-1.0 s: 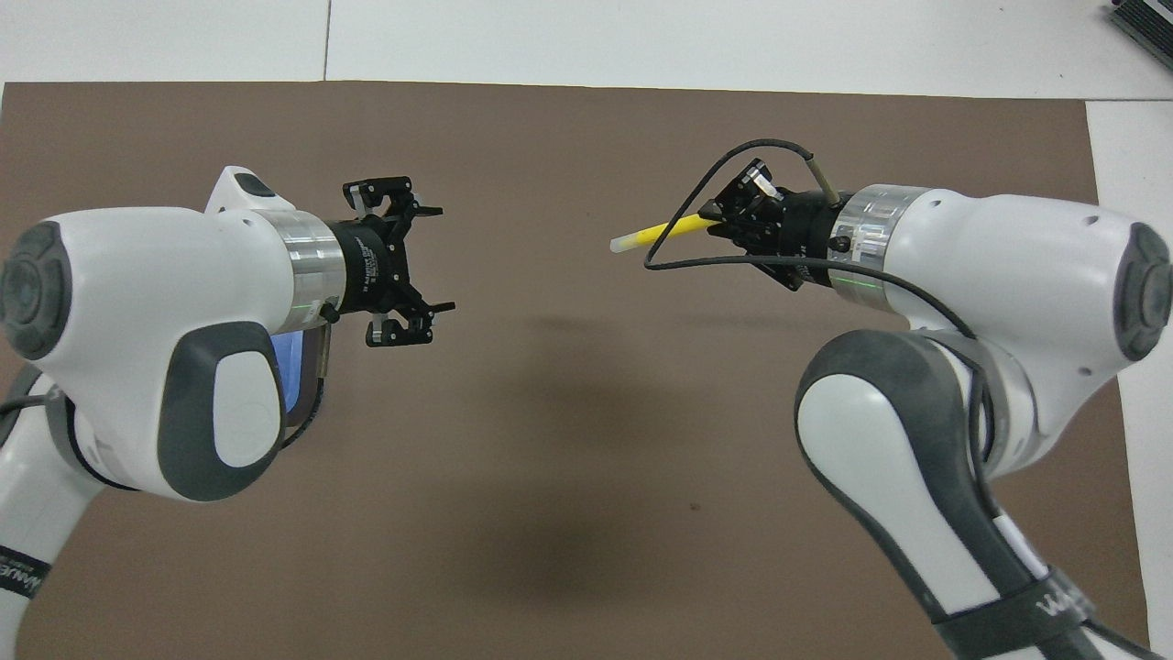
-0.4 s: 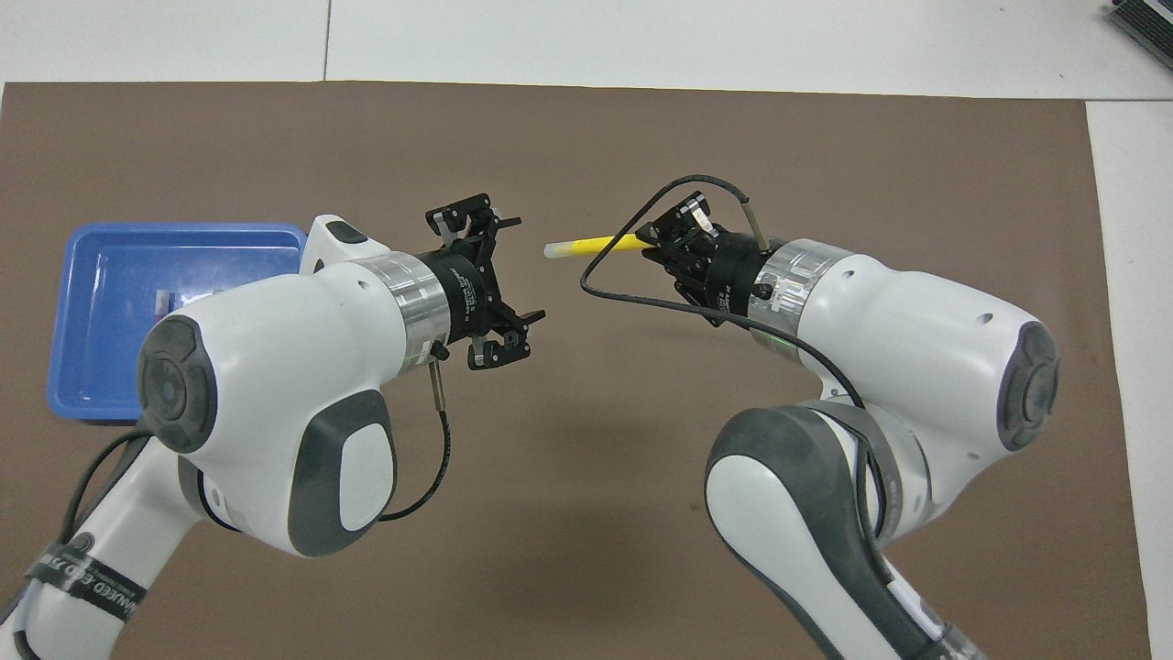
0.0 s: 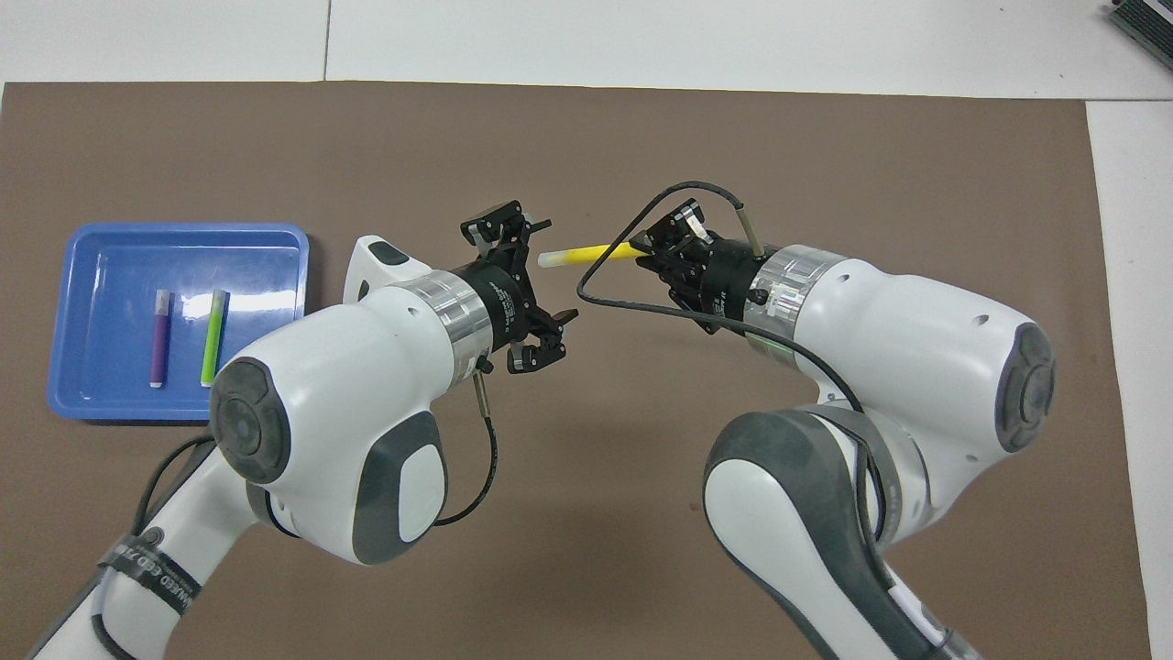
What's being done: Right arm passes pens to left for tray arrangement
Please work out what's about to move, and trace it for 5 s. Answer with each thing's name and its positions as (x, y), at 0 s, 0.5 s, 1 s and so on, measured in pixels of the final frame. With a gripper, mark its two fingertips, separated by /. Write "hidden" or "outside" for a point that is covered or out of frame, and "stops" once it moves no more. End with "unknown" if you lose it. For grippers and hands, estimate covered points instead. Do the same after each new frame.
yellow pen: (596, 255) (596, 255) (596, 255) (596, 255) (599, 256) (600, 255) (569, 261) (476, 290) (305, 337) (152, 369) (101, 370)
robot's left gripper: (542, 224)/(568, 306) (558, 221)/(586, 299) (565, 221)/(592, 291) (578, 232)/(594, 272) (585, 244)/(591, 259) (584, 244)/(590, 259) (557, 246)/(561, 262) (464, 271)/(461, 286) (310, 308)/(300, 318) (158, 348)/(144, 351) (112, 352)/(97, 352)
robot's right gripper: (642, 256)/(637, 242) (642, 257)/(637, 243) (642, 257)/(637, 243) (642, 257)/(637, 243) (644, 257)/(639, 244) (654, 274)/(636, 222) (763, 308)/(704, 269) (880, 343)/(802, 337) (994, 351)/(900, 368) (971, 311)/(883, 330) (977, 317)/(889, 334)

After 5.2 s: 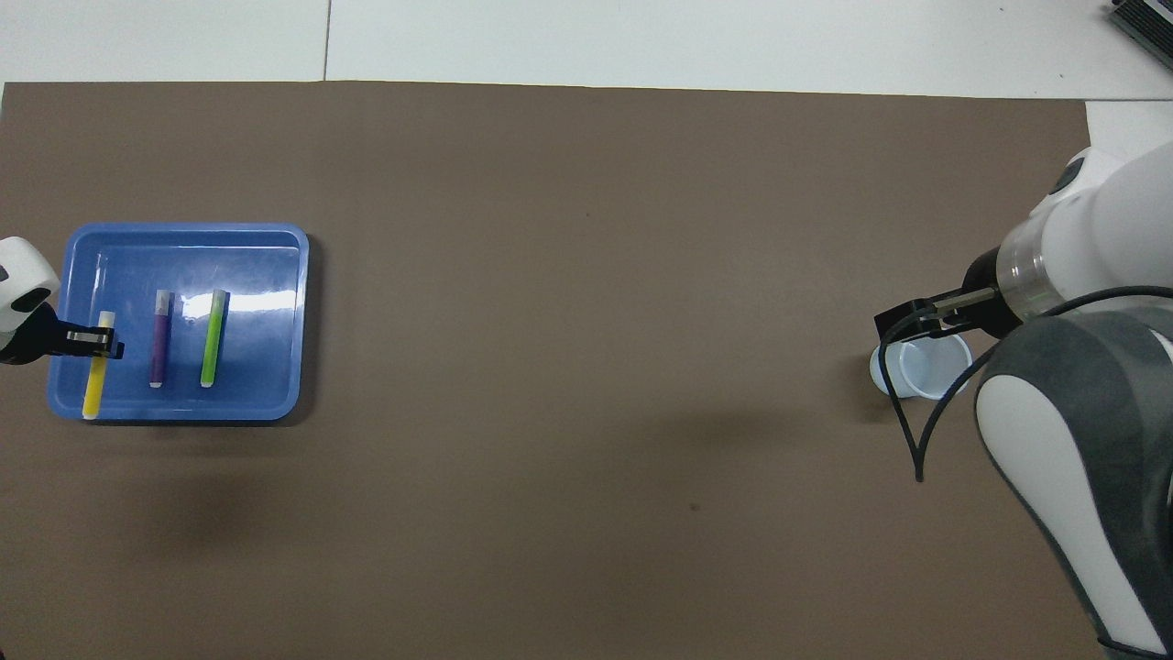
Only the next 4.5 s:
yellow pen: (99, 365) (114, 353) stops
robot's left gripper: (113, 349)/(100, 348) (127, 338)/(115, 337) (133, 330)/(105, 328) (144, 325)/(79, 322) (121, 312)/(53, 308) (134, 287)/(57, 287) (191, 262)/(106, 267) (181, 270)/(87, 274) (184, 290)/(85, 299) (145, 312)/(38, 323)
robot's right gripper: (977, 316)/(890, 334) (986, 315)/(897, 331) (1011, 314)/(918, 331) (1047, 313)/(952, 325) stops

